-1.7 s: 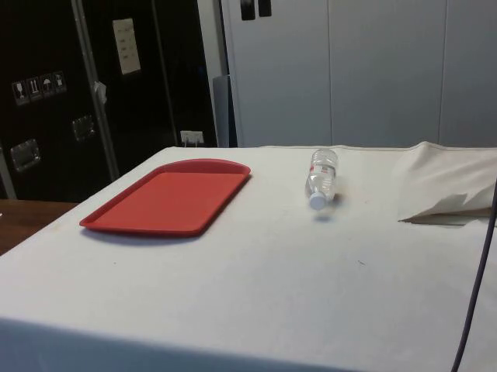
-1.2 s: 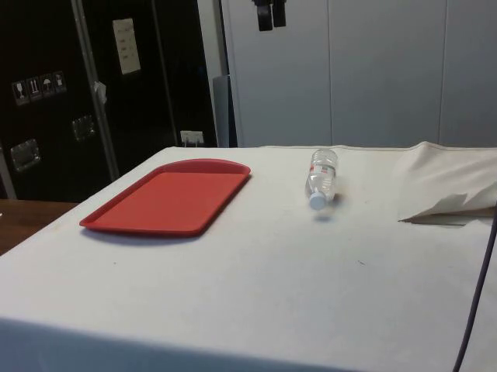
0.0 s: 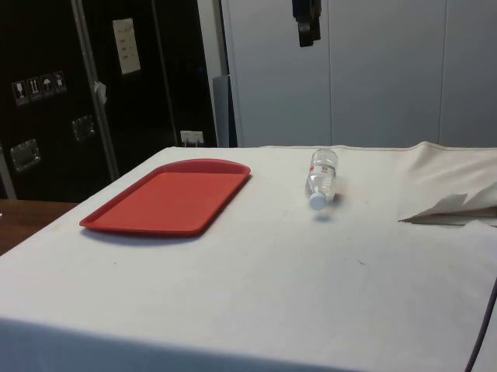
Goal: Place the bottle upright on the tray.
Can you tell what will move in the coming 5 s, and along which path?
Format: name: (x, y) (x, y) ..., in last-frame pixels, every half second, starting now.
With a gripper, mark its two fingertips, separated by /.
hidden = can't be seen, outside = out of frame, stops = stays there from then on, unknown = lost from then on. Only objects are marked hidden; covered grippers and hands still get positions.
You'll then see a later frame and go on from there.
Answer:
black two-finger robot gripper: (306, 45)/(315, 39) (314, 56)/(320, 48) (318, 68)/(323, 59) (318, 80)/(322, 70) (317, 90)/(321, 78) (316, 101)/(320, 88) (312, 114)/(317, 99) (314, 122)/(318, 107) (317, 128)/(321, 113) (319, 133)/(321, 117) (320, 136)/(321, 118)

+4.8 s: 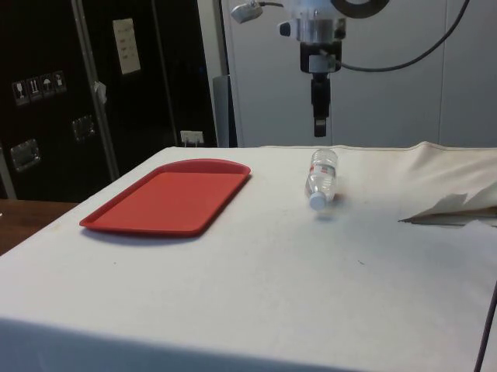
black two-finger robot gripper: (320, 136)/(322, 118) (321, 135)/(320, 118) (323, 135)/(317, 119) (324, 135)/(315, 119) (326, 135)/(312, 119) (326, 135)/(310, 120) (327, 136)/(308, 121) (329, 136)/(307, 122) (334, 137)/(308, 124) (336, 138)/(308, 126) (338, 139)/(307, 127)

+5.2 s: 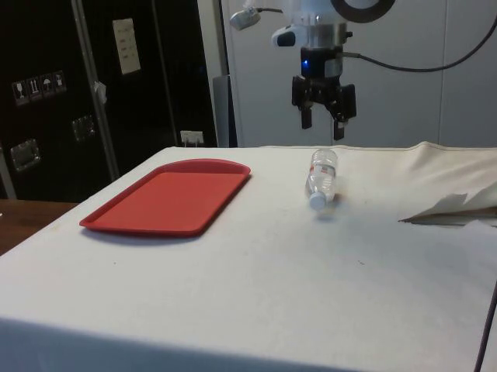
black two-finger robot gripper: (339, 139)/(307, 128) (340, 139)/(306, 129) (342, 139)/(304, 130) (343, 139)/(303, 131) (344, 139)/(302, 133) (344, 140)/(300, 135) (343, 142)/(298, 138) stops

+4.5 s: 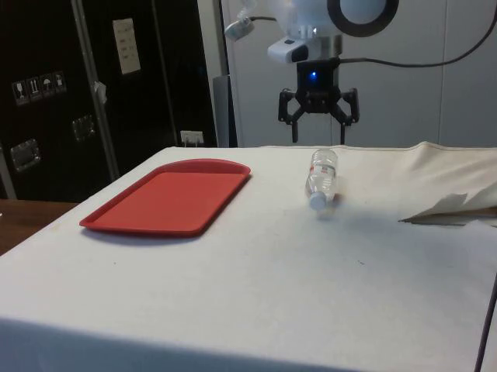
black two-finger robot gripper: (342, 143)/(295, 142) (344, 142)/(296, 141) (344, 141)/(297, 141) (344, 141)/(297, 142) (345, 140)/(297, 141) (345, 139)/(298, 140) (345, 139)/(298, 141) (345, 139)/(297, 142) (346, 137)/(300, 141) (349, 134)/(303, 139) (351, 131)/(305, 137)

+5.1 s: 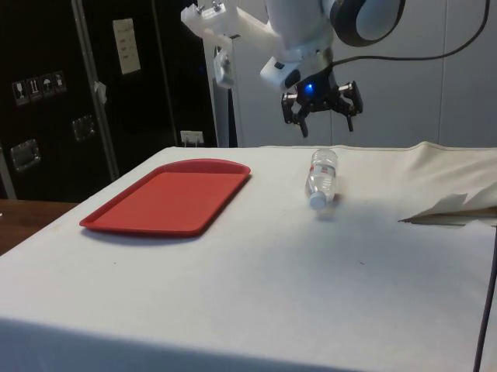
black two-finger robot gripper: (351, 130)/(306, 136) (354, 126)/(309, 131) (357, 119)/(313, 126) (360, 115)/(315, 122) (361, 112)/(317, 119) (361, 111)/(317, 118) (360, 115)/(316, 118) (354, 120)/(309, 119) (351, 124)/(305, 122) (346, 128)/(301, 127) (345, 133)/(298, 130)

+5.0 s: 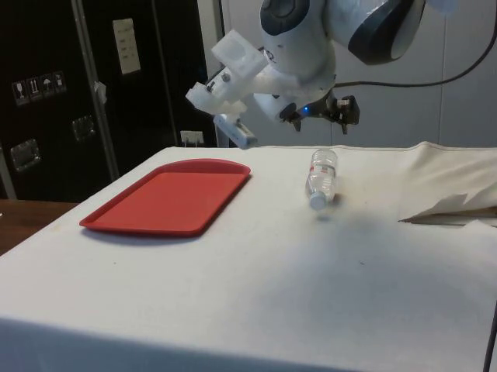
black two-finger robot gripper: (345, 133)/(298, 130) (341, 136)/(294, 133) (340, 138)/(292, 135) (339, 139)/(291, 138) (338, 140)/(291, 140) (339, 142)/(292, 143) (343, 153)/(296, 153) (344, 159)/(298, 158) (345, 161)/(299, 160) (346, 168)/(300, 165) (342, 173)/(297, 172)

